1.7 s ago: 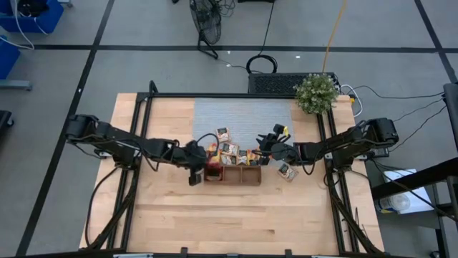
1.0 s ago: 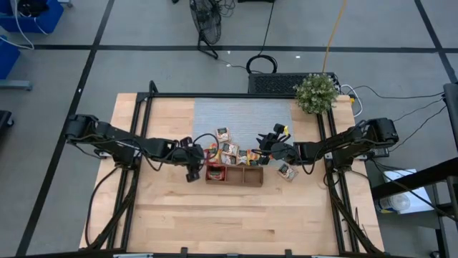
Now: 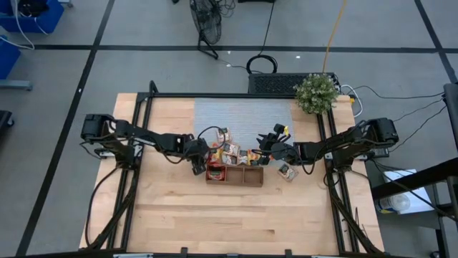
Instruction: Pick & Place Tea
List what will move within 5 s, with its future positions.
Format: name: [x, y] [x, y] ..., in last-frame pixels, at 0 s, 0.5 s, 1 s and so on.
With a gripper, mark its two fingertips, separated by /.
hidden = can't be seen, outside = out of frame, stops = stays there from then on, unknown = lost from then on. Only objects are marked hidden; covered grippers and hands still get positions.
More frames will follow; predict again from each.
red tea packet: [216, 172] [216, 172] [216, 172] [217, 172] [217, 172] [217, 168] [217, 164] [217, 163] [216, 165] stops
robot's left gripper: [199, 156]/[201, 163] [200, 160]/[200, 160] [201, 157]/[201, 158] [216, 157]/[216, 158] [216, 166]/[216, 166] [213, 168]/[213, 168] [214, 167]/[213, 168] [215, 166]/[212, 170] [219, 170]/[217, 175] [210, 160]/[211, 166] [208, 162]/[210, 167]

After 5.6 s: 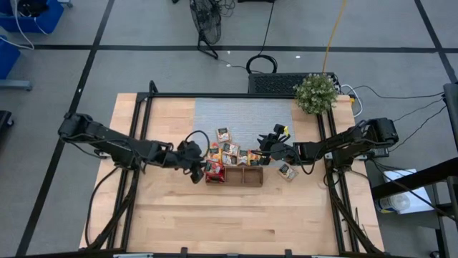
red tea packet: [214, 168] [215, 169] [215, 171] [216, 171] hidden hidden [217, 177] stops
robot's left gripper: [205, 160]/[208, 164] [209, 164]/[211, 168] [212, 168]/[212, 169] [210, 171]/[210, 171] [211, 172]/[211, 172] [209, 172]/[209, 173] [211, 177]/[211, 180] [212, 176]/[213, 184] [218, 172]/[217, 180] [216, 143]/[215, 151] [202, 124]/[204, 132]
robot's right gripper: [257, 138]/[258, 135] [257, 138]/[258, 135] [258, 138]/[259, 135] [258, 138]/[259, 135] [258, 138]/[259, 135] [258, 138]/[259, 135] [258, 138]/[259, 135] [258, 138]/[259, 135] [257, 139]/[258, 136] [254, 135]/[256, 132] [250, 122]/[251, 119]

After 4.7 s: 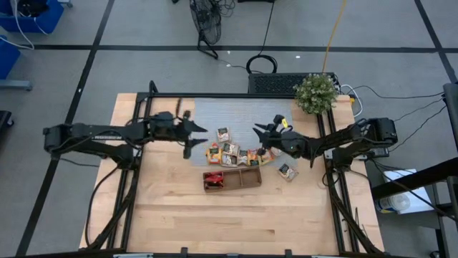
robot's left gripper: [209, 132]/[209, 140] [202, 123]/[203, 131] stops
robot's right gripper: [253, 127]/[254, 124] [250, 120]/[252, 117] [257, 124]/[258, 121] [271, 155]/[274, 146] [275, 158]/[275, 149] [279, 157]/[280, 148] [277, 153]/[277, 152] [267, 149]/[267, 149] [271, 154]/[272, 147] [273, 152]/[273, 149] [264, 151]/[264, 151]

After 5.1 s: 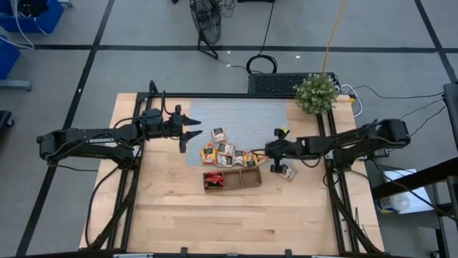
white tea packet: [273, 145] [273, 149] [267, 154] [260, 158] [241, 172] [230, 172] [229, 168] [230, 172] [231, 176] stops
robot's right gripper: [264, 150]/[264, 150] [270, 154]/[272, 146] [272, 154]/[273, 149] [259, 151]/[259, 151] [240, 173]/[240, 173] [229, 176]/[228, 173] [231, 184]/[229, 177] [236, 188]/[234, 182] [236, 168]/[235, 161] [230, 178]/[227, 171] [229, 177]/[228, 174]

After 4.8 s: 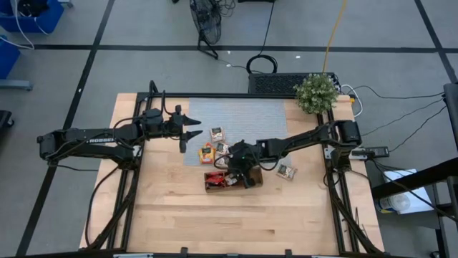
robot's right gripper: [230, 179]/[227, 172] [228, 176]/[228, 176] [227, 172]/[227, 172] [233, 168]/[233, 168] [232, 171]/[232, 171] [230, 173]/[230, 172] [232, 173]/[234, 166] [237, 171]/[237, 164] [234, 174]/[233, 167] [234, 174]/[234, 168] [234, 174]/[234, 173]

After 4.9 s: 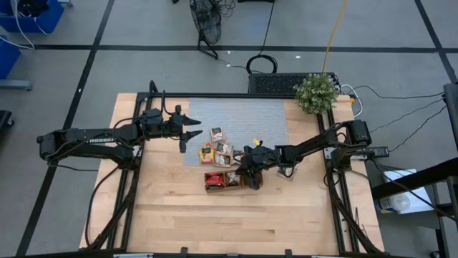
white tea packet: [287, 172] [287, 171] hidden [287, 171] hidden hidden hidden [276, 174] [275, 177] [269, 183] [257, 175]
robot's right gripper: [234, 174]/[234, 173] [231, 169]/[231, 169] [232, 172]/[232, 172] [234, 168]/[234, 162] [281, 173]/[285, 164] [297, 172]/[305, 167] [285, 173]/[290, 171] [281, 169]/[285, 167] [279, 175]/[282, 173] [275, 179]/[275, 179] [262, 174]/[262, 174]

